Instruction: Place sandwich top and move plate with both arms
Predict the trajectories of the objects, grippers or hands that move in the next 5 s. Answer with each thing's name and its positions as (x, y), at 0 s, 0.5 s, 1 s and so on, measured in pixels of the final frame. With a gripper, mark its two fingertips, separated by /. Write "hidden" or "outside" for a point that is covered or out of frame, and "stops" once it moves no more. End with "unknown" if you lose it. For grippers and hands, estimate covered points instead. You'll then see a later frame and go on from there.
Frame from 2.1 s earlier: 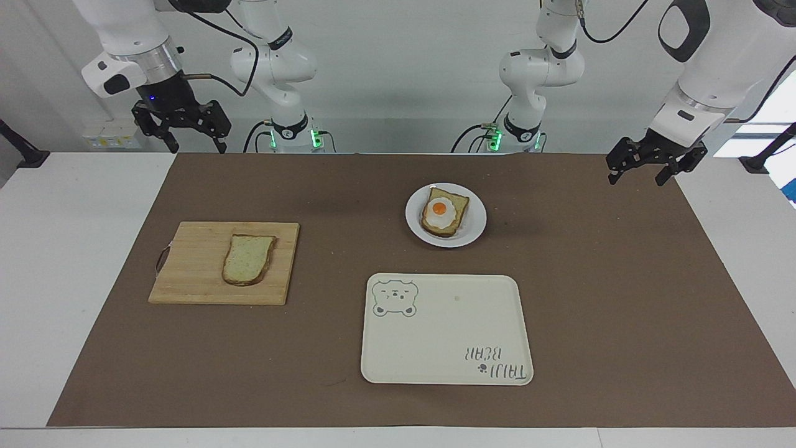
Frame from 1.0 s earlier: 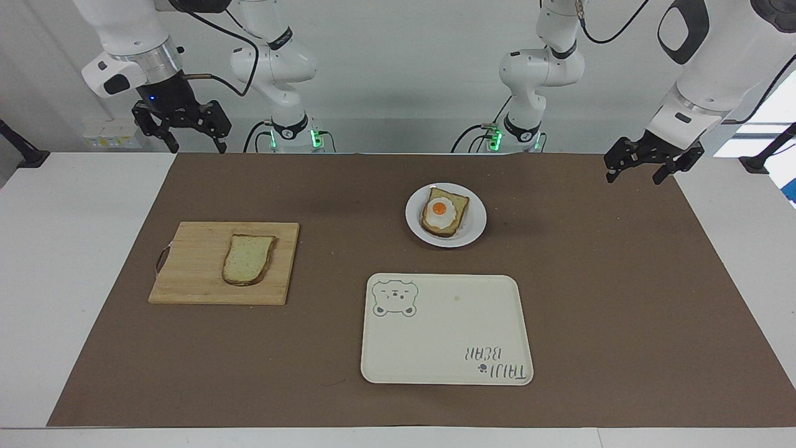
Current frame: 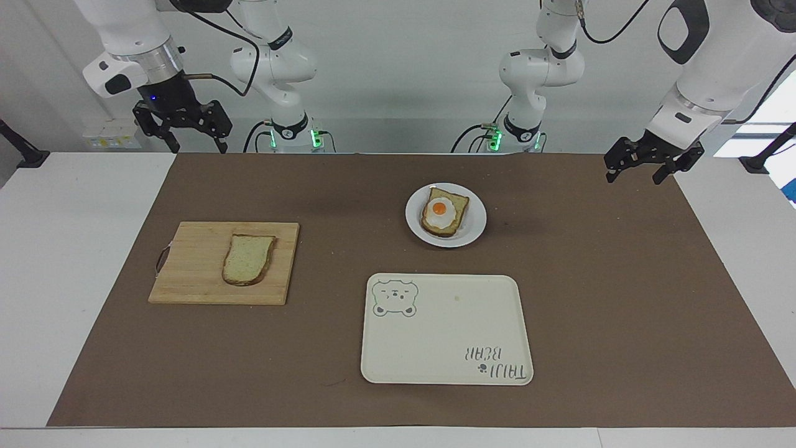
robot's right gripper: (178, 150)/(223, 151) (175, 150)/(220, 151) (174, 150)/(218, 151) (169, 152)/(214, 154) (168, 155)/(214, 157) (169, 155)/(214, 157) (170, 157)/(215, 159) (179, 188)/(223, 187) (185, 234)/(227, 232) (203, 261)/(241, 260) (199, 260)/(234, 255)

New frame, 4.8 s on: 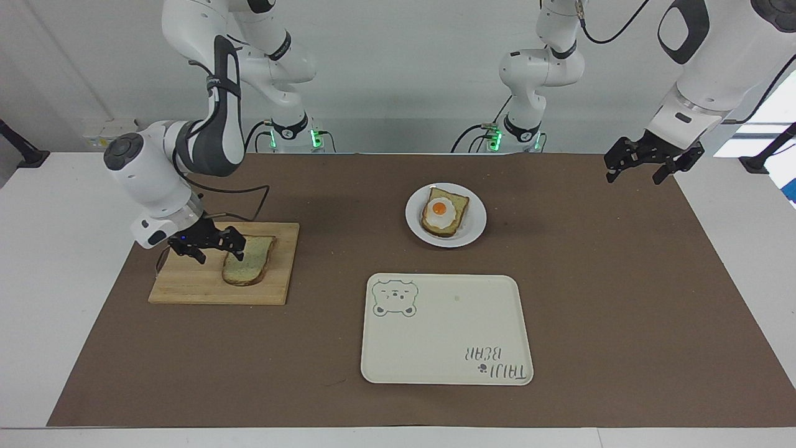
plain bread slice: (249, 259) (249, 259) (249, 259) (248, 260) (247, 260) (246, 260) (241, 255) (248, 236) (271, 218) (315, 208) (355, 202)
robot's right gripper: (205, 261)/(241, 259) (200, 258)/(234, 254) (208, 265)/(240, 261) (220, 266)/(235, 264) (226, 266)/(228, 265) (226, 266)/(227, 266) (218, 264)/(220, 264) (224, 240)/(226, 240) (247, 221)/(248, 221) (294, 215)/(295, 214) (336, 208)/(337, 208)

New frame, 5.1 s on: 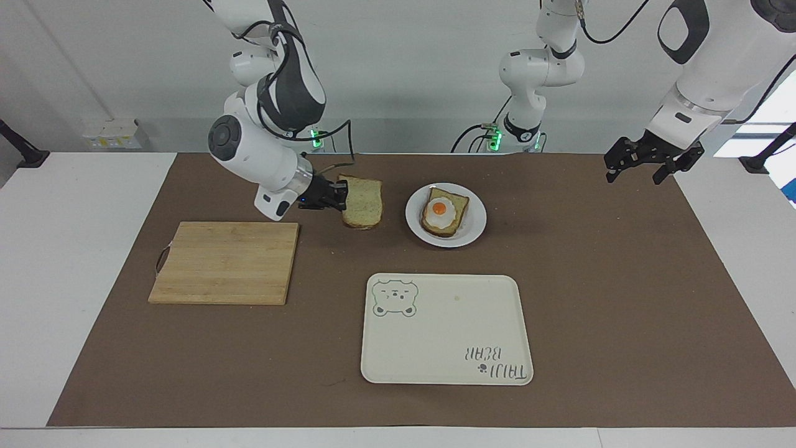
plain bread slice: (361, 202) (391, 199) (426, 197) (447, 202) (450, 211) stops
robot's left gripper: (612, 179)/(655, 180) (612, 179)/(655, 180) (612, 179)/(655, 180) (612, 179)/(655, 180) (612, 179)/(655, 180) (612, 179)/(655, 180) (611, 179)/(654, 180) (594, 186)/(634, 190) (548, 212)/(577, 223) (509, 216)/(529, 229) (476, 210)/(492, 221)
robot's right gripper: (342, 208)/(343, 207) (388, 199)/(389, 199) (418, 194)/(420, 194) (431, 203)/(433, 203) (433, 215)/(434, 214) (429, 217)/(432, 216) (403, 229)/(429, 223) (352, 245)/(388, 239) (303, 233)/(341, 231) (264, 209)/(304, 209) (228, 194)/(269, 194)

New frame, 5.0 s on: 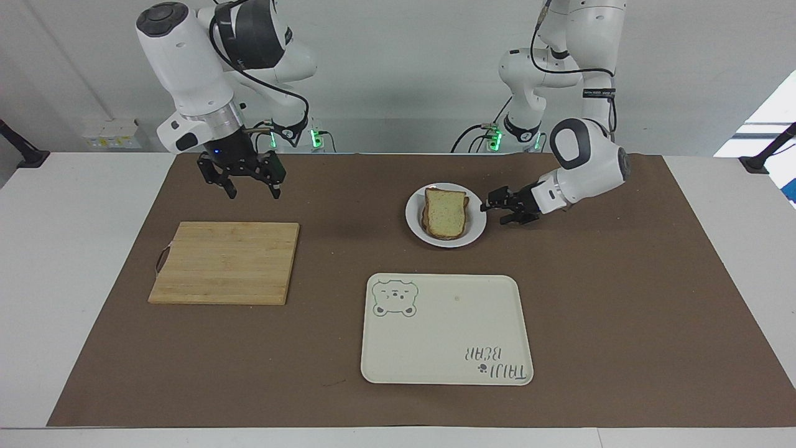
plain bread slice: (445, 214) (444, 213) (442, 213) (451, 217) (458, 238) (462, 270) (460, 318) (451, 327) stops
white round plate: (445, 215) (445, 215) (443, 214) (452, 218) (459, 240) (462, 272) (462, 318) (451, 325) stops
toast with fried egg: (444, 213) (443, 213) (441, 212) (450, 216) (456, 237) (458, 269) (457, 316) (447, 324) stops
robot's left gripper: (476, 210)/(492, 221) (474, 214)/(480, 217) (475, 213)/(476, 214) (491, 213)/(491, 214) (499, 239)/(499, 240) (505, 280)/(506, 280) (493, 310)/(494, 311) (506, 308)/(517, 315) (543, 282)/(566, 287) (582, 248)/(617, 248) (609, 182)/(651, 179)
robot's right gripper: (228, 194)/(269, 194) (193, 176)/(236, 179) (175, 150)/(221, 153) (172, 144)/(217, 147) (167, 139)/(212, 140) (160, 138)/(205, 140) (160, 139)/(205, 140) (160, 139)/(205, 140) (158, 143)/(204, 144) (166, 145)/(213, 145) (168, 144)/(214, 144)

